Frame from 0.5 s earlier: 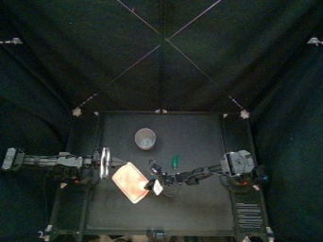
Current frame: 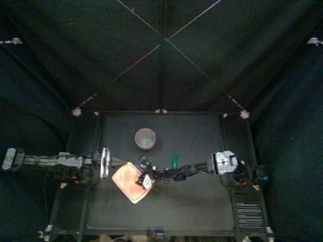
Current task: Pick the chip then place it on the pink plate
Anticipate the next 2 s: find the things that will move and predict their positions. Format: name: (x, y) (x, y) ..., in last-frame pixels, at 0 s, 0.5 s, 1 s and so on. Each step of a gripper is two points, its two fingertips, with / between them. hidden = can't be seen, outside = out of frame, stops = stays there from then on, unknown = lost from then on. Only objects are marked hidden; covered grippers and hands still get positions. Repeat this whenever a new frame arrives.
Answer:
right gripper: (136, 184)/(135, 182) (153, 175)/(152, 169) (162, 177)/(160, 171) (171, 179)/(169, 173) (178, 180)/(175, 174)

